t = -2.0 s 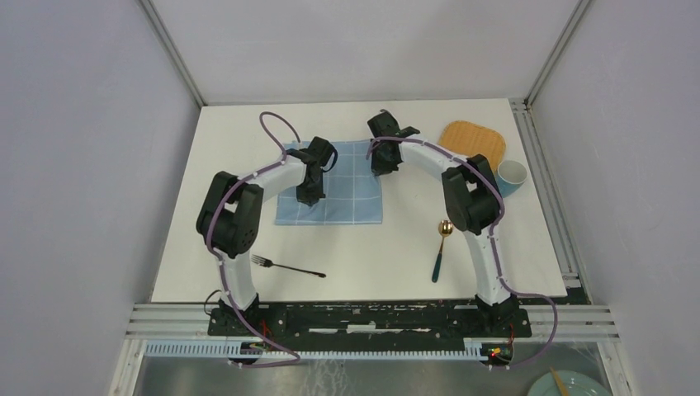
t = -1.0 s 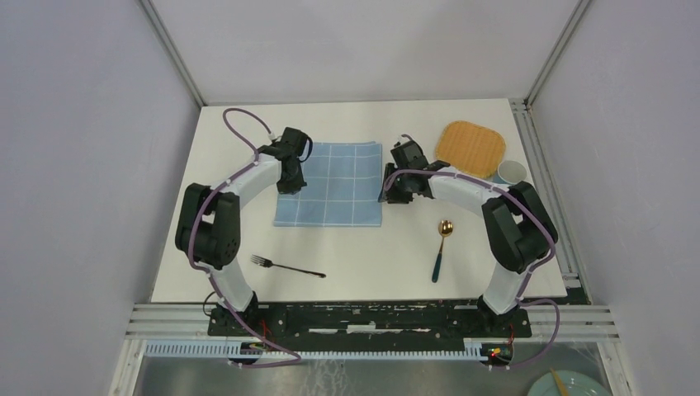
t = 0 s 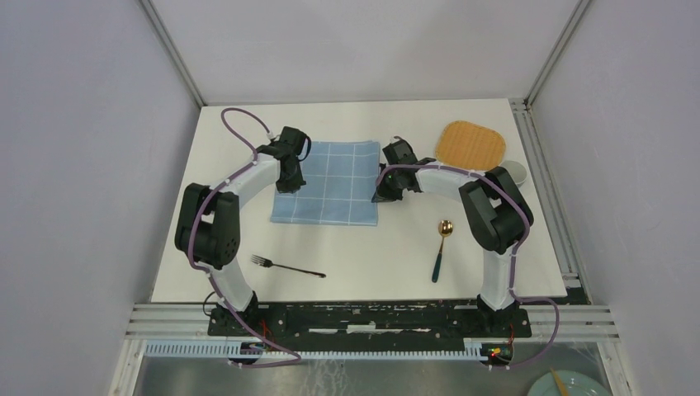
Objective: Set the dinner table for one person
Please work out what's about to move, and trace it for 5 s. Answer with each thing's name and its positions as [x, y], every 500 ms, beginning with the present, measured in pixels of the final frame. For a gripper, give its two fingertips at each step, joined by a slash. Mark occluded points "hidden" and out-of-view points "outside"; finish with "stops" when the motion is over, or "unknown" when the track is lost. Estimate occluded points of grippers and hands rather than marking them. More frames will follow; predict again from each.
blue checked placemat: [327, 183] [341, 188] [347, 190] stops
robot's left gripper: [293, 190]/[293, 190] [293, 190]/[293, 190] [294, 191]/[294, 191] [293, 185]/[293, 185] [296, 170]/[296, 170] stops
robot's right gripper: [374, 200]/[374, 200] [390, 203]/[390, 203] [400, 206]/[404, 207] [407, 180]/[407, 180] [410, 168]/[410, 168] [412, 163]/[412, 163] [403, 161]/[403, 161] [392, 161]/[392, 161] [400, 162]/[400, 162] [410, 159]/[410, 159] [404, 158]/[404, 158]

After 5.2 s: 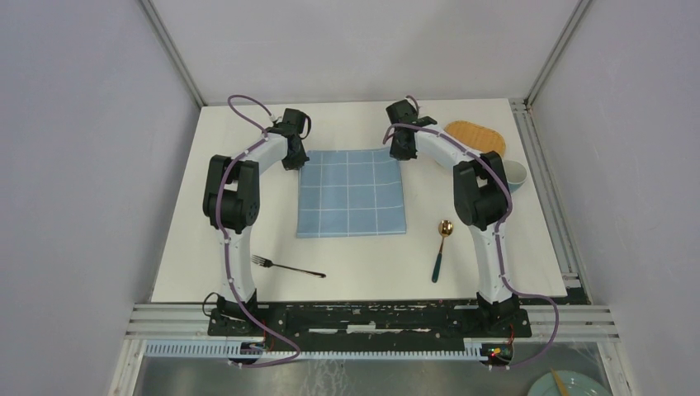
robot's left gripper: [298, 168]/[298, 168] [298, 167]/[298, 167] [298, 167]/[298, 167] [296, 165]/[296, 165] [295, 140]/[295, 140] [313, 186]/[313, 186] [316, 195]/[316, 195] stops
robot's right gripper: [400, 158]/[400, 158] [396, 160]/[396, 160] [394, 160]/[394, 160] [395, 161]/[395, 161] [392, 151]/[394, 151] [384, 184]/[384, 184] [380, 189]/[380, 189] stops

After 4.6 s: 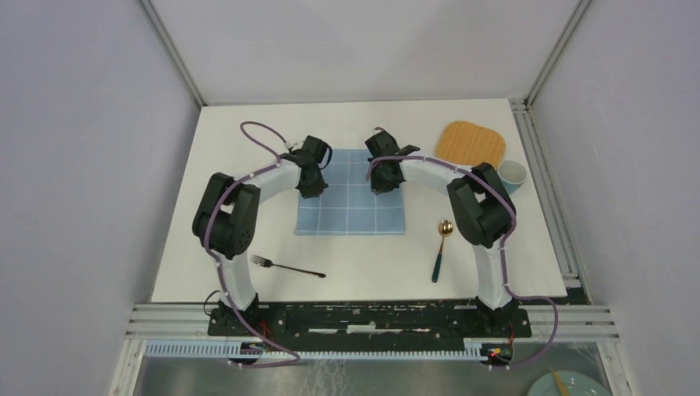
robot's left gripper: [317, 194]/[317, 194] [316, 197]/[316, 197] [314, 201]/[314, 201] [315, 201]/[315, 201] [314, 202]/[314, 202] [306, 179]/[306, 179] [306, 171]/[306, 170] [304, 175]/[312, 172] stops
robot's right gripper: [377, 191]/[377, 191] [378, 191]/[378, 191] [377, 191]/[377, 191] [377, 190]/[377, 190] [379, 188]/[379, 188] [386, 165]/[391, 165] [419, 152]/[426, 153] [474, 143]/[485, 146] [505, 162]/[513, 165] [525, 184]/[531, 188] [519, 182]/[526, 187]

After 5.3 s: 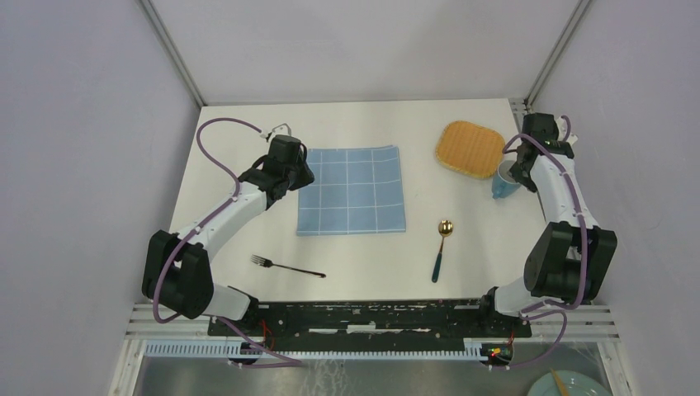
blue mug: [507, 179] [507, 179] [507, 179] [507, 180] [505, 180] [494, 182] [476, 194] [468, 214] [449, 220] [430, 226] [425, 232]
robot's right gripper: [520, 181]/[530, 188] [524, 182]/[537, 193] [520, 179]/[532, 190] [518, 183]/[525, 189] [520, 185]/[520, 185] [511, 186]/[511, 186] [494, 193]/[494, 193] [485, 215]/[485, 215] [467, 218]/[467, 218] [443, 220]/[443, 220] [440, 226]/[440, 226]

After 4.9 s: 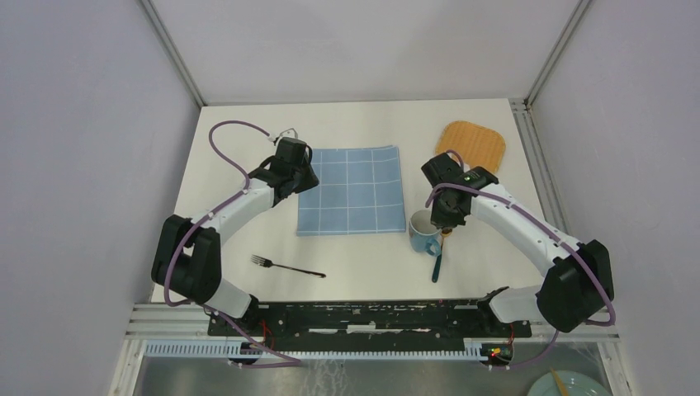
blue mug: [424, 231] [428, 237] [422, 234] [420, 235] [420, 236] [419, 230] [424, 235] [425, 243] [422, 246] stops
robot's right gripper: [440, 226]/[440, 226] [443, 233]/[443, 233] [438, 230]/[438, 230] [430, 236]/[435, 236] [432, 237]/[434, 237] [433, 233]/[434, 233] [438, 236]/[439, 236] [439, 246]/[440, 246] [434, 247]/[435, 247] stops

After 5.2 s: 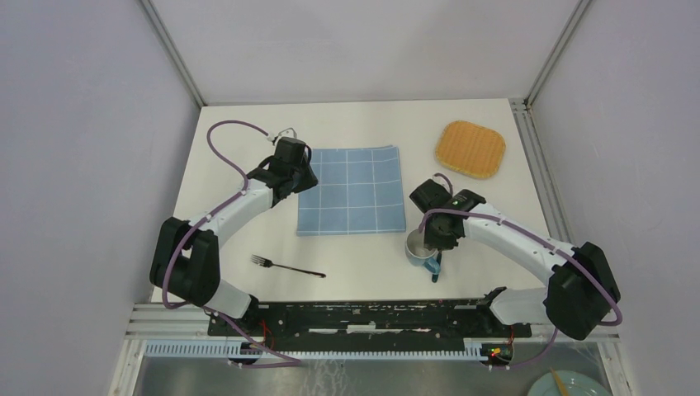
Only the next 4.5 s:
robot's right gripper: [430, 248]/[437, 248] [429, 233]/[438, 234] [453, 198]/[467, 201] [471, 178]/[482, 186] [490, 174]/[497, 185] [498, 182]/[501, 194] [496, 169]/[497, 184] [489, 166]/[490, 175] [484, 169]/[485, 171] [483, 168]/[483, 168]

